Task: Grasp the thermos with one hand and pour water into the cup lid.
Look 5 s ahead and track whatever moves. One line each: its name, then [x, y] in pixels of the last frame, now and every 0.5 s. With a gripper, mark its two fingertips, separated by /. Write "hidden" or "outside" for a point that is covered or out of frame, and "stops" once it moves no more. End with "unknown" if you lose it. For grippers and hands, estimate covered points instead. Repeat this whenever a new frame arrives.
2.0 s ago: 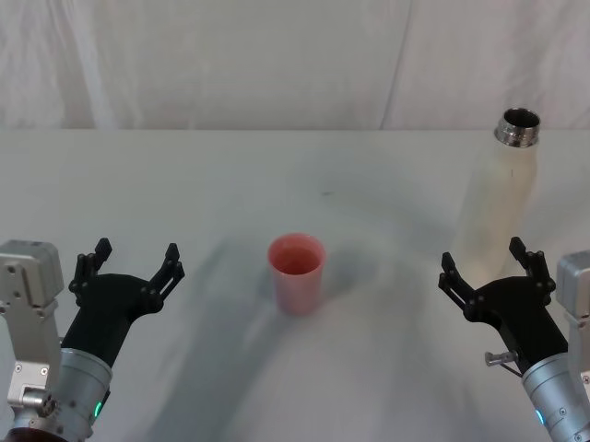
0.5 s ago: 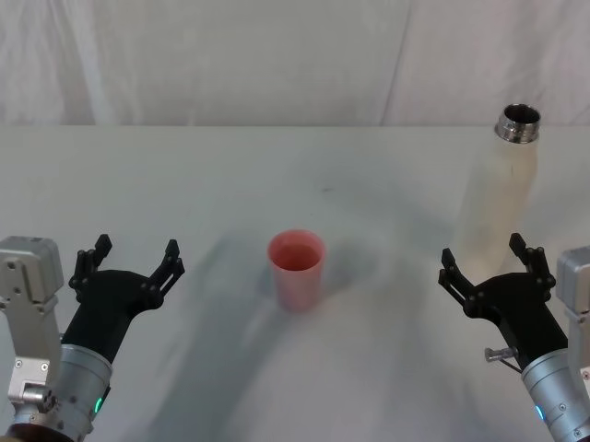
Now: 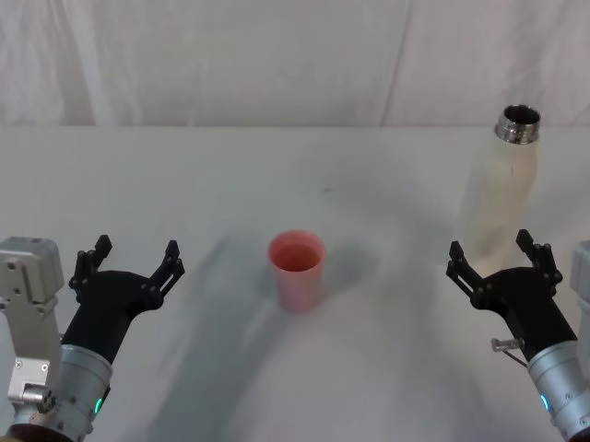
white thermos with steel neck: [495, 200] [495, 200] [495, 200] [495, 200] [494, 198] [497, 196] [500, 192] [499, 192] [499, 192] [501, 188] [504, 183]
robot's right gripper: [454, 239]/[517, 229] [461, 225]/[523, 217] [466, 213]/[528, 205] [467, 204]/[528, 198] [462, 199]/[523, 192] [466, 193]/[526, 187] [467, 190]/[526, 183] [464, 189]/[524, 183] [466, 189]/[523, 183] [466, 189]/[523, 183] [469, 177]/[527, 171]

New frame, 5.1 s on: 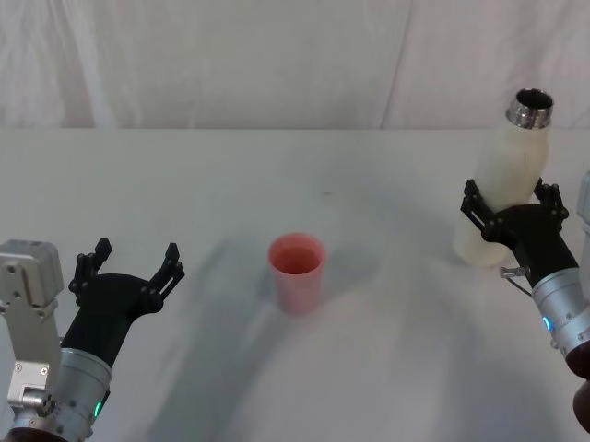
white thermos with steel neck: [504, 182] [497, 173] [489, 165] [482, 158] [474, 158] [467, 159] [458, 161] [444, 171] [423, 184] [405, 190] [392, 192]
robot's right gripper: [469, 175]/[527, 168] [468, 170]/[528, 158] [464, 163]/[526, 142] [439, 162]/[498, 129] [410, 173]/[464, 132] [403, 174]/[457, 132] [427, 181]/[481, 137] [409, 190]/[453, 140] [389, 208]/[423, 155] [374, 214]/[401, 162] [364, 221]/[385, 168]

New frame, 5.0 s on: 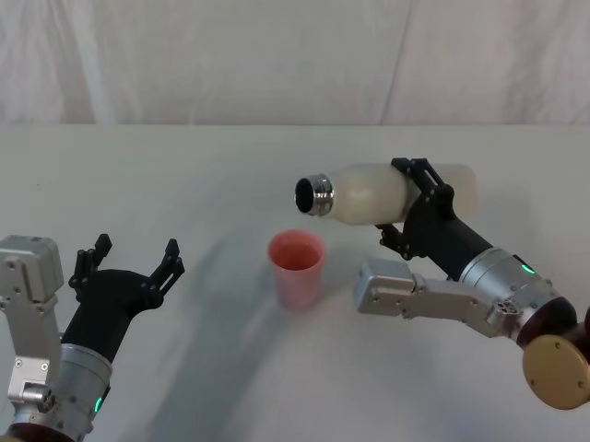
white thermos with steel neck: [392, 192] [392, 196] [392, 200] [393, 201] [396, 198] [398, 195] [399, 192] [399, 189] [400, 186] stops
robot's right gripper: [364, 221]/[385, 168] [364, 229]/[377, 175] [368, 230]/[377, 177] [371, 230]/[379, 178] [375, 225]/[381, 174] [377, 219]/[381, 169] [379, 217]/[382, 167] [379, 217]/[381, 168] [378, 216]/[379, 166] [381, 213]/[382, 164] [382, 212]/[383, 163]

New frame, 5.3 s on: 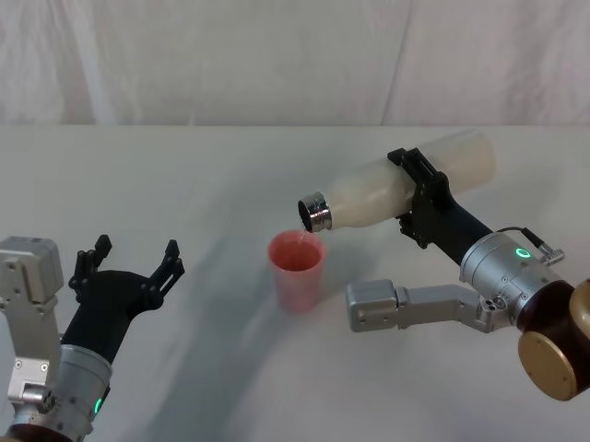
white thermos with steel neck: [402, 183] [402, 184] [403, 184] [403, 183] [402, 179] [399, 179] [398, 172] [403, 161] [418, 151] [440, 141] [466, 132]
robot's right gripper: [381, 212]/[382, 162] [381, 211]/[382, 161] [382, 211]/[383, 161] [382, 209]/[383, 159] [382, 207]/[382, 157] [376, 210]/[381, 159] [369, 204]/[387, 150] [371, 187]/[400, 132] [379, 174]/[418, 120] [402, 155]/[453, 107] [424, 140]/[484, 100]

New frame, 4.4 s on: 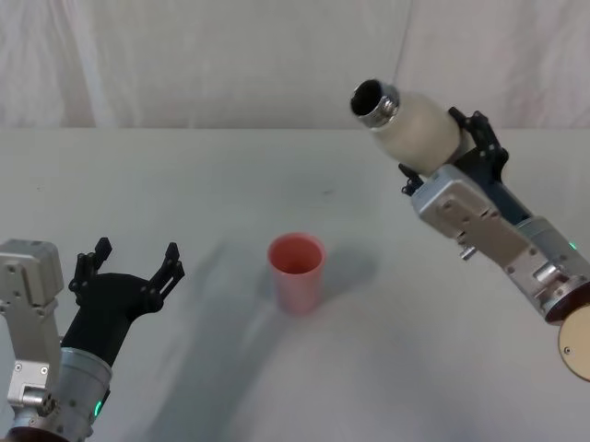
white thermos with steel neck: [435, 143] [461, 134] [482, 128] [500, 129] [511, 144] [516, 165] [506, 182] [494, 196] [490, 202] [490, 206] [485, 205]
robot's right gripper: [397, 159]/[446, 110] [420, 142]/[479, 101] [437, 134]/[501, 101] [461, 133]/[528, 113] [475, 145]/[540, 131] [480, 164]/[544, 153] [469, 180]/[531, 168] [455, 192]/[514, 181] [453, 196]/[512, 184] [453, 201]/[512, 189] [449, 204]/[507, 191]

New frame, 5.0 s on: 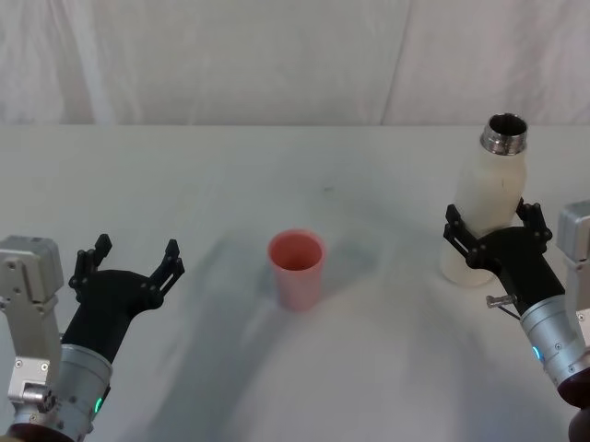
robot's right gripper: [449, 204]/[507, 191] [448, 203]/[506, 190] [447, 203]/[507, 191] [447, 204]/[507, 191] [452, 206]/[512, 194] [457, 209]/[518, 197] [466, 218]/[528, 206] [460, 241]/[524, 228] [440, 260]/[503, 244] [415, 271]/[476, 254] [410, 274]/[470, 256]

